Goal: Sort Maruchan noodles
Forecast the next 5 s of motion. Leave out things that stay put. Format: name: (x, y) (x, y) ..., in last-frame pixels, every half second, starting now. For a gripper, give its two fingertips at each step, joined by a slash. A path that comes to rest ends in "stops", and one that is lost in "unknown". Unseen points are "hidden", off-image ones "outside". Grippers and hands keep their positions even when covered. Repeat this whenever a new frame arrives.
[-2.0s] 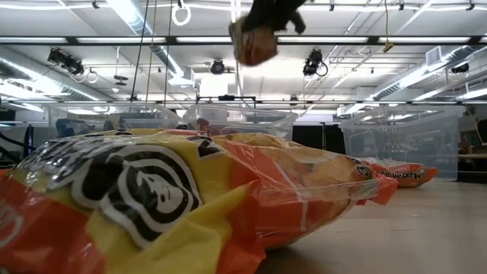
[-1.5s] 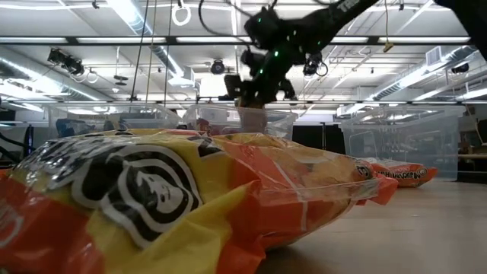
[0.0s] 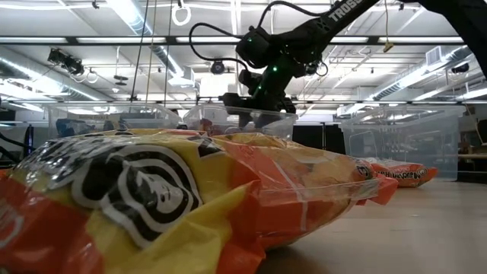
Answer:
orange ramen packet: (179, 202) (179, 202) (179, 202) (179, 202) (179, 202) (179, 202) (179, 202) (179, 202) (179, 202) (167, 200) (155, 198)
robot's right gripper: (240, 128)/(255, 128) (264, 108)/(280, 111) (283, 120)/(300, 123) (246, 82)/(257, 89) (240, 107)/(250, 111) (210, 28)/(219, 39) outside outside outside (359, 159)/(314, 151) (347, 211)/(315, 195)

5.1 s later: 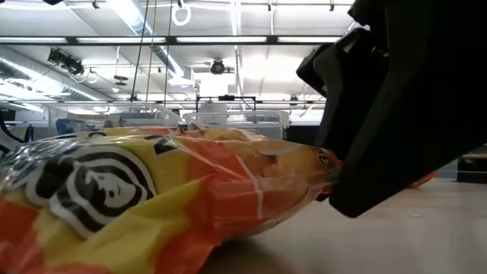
orange ramen packet: (152, 198) (184, 159) (303, 65) (301, 55) (277, 33) (290, 30) (313, 40) (337, 55) (363, 67) (372, 88) (373, 114)
robot's left gripper: outside outside outside outside (235, 19)/outside (256, 7)/outside (266, 12)/outside (243, 31)/(249, 16) (239, 41)/(245, 31) (228, 34)/(235, 24) (201, 42)/(208, 35)
robot's right gripper: (339, 210)/(314, 197) (331, 102)/(330, 104) outside outside outside outside outside (332, 24)/(332, 24) (362, 34)/(362, 34) (364, 65)/(365, 65) (364, 99)/(364, 99)

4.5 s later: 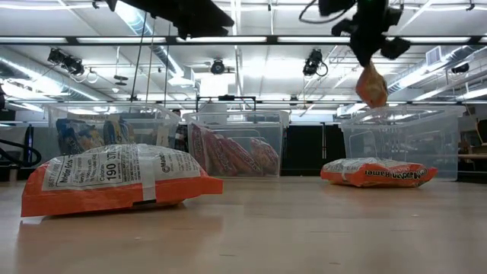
orange ramen packet: (372, 88) (373, 114) (374, 139) (377, 152) stops
clear plastic bin: (402, 143) (401, 143) (401, 143) (397, 143) (393, 142) stops
robot's left gripper: (228, 34)/(235, 24) (201, 42)/(208, 35) (195, 44)/(203, 37) (195, 43)/(204, 35) (195, 43)/(204, 35) (197, 42)/(205, 33) (197, 42)/(205, 33) (197, 42)/(205, 33) (197, 41)/(206, 31) (200, 31)/(209, 18) outside
robot's right gripper: (364, 65)/(365, 65) (364, 99)/(364, 99) (364, 126)/(364, 127) (365, 139)/(365, 139) (358, 140)/(361, 142) (355, 134)/(359, 138) (356, 128)/(360, 132) (356, 129)/(360, 132) (352, 98)/(358, 102) (287, 26)/(292, 35) (349, 74)/(345, 82)

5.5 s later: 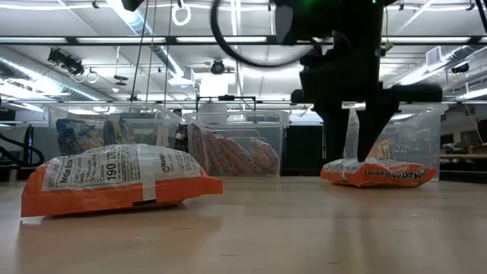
orange ramen packet: (378, 173) (377, 174) (374, 173) (375, 173) (378, 172) (389, 165) (371, 170) (342, 172) stops
robot's right gripper: (362, 162)/(341, 158) (386, 176)/(364, 175) (443, 153)/(419, 157) (382, 150)/(356, 148) (381, 170)/(357, 167) (383, 175)/(372, 174) (340, 145)/(340, 144) (325, 125)/(321, 125) (420, 122)/(412, 126) (376, 142)/(391, 154) (355, 164)/(370, 178)

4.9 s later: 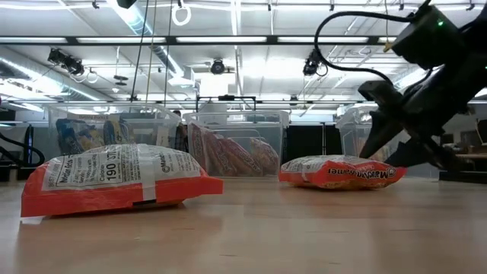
orange ramen packet: (342, 172) (328, 168) (317, 144) (334, 71) (370, 83) (378, 130) (379, 145) (379, 153) stops
robot's right gripper: (359, 162)/(375, 176) (341, 169)/(352, 181) (324, 134)/(324, 135) (336, 34)/(337, 34) (373, 58)/(373, 58) (371, 116)/(371, 116) (373, 135)/(373, 135) (371, 132)/(371, 129) (356, 82)/(358, 82) (326, 6)/(327, 12) outside

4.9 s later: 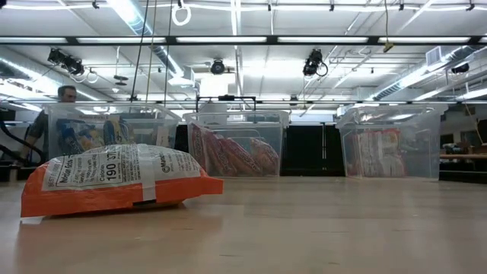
orange ramen packet: (119, 180) (119, 180) (119, 180) (119, 180) (119, 174) (124, 165) (187, 130) (285, 76) (354, 75) (387, 100) (380, 143)
robot's left gripper: outside outside outside outside outside outside outside (34, 120)/(12, 86) (203, 47)/(207, 5) (243, 34)/(251, 3) (243, 36)/(250, 3)
robot's right gripper: outside outside (112, 51)/(128, 70) (113, 142)/(126, 157) (136, 163)/(145, 178) (148, 192)/(153, 196) (181, 99)/(182, 99) (276, 39)/(276, 39) (347, 32)/(347, 32) (372, 84)/(372, 84) (374, 122)/(374, 122)

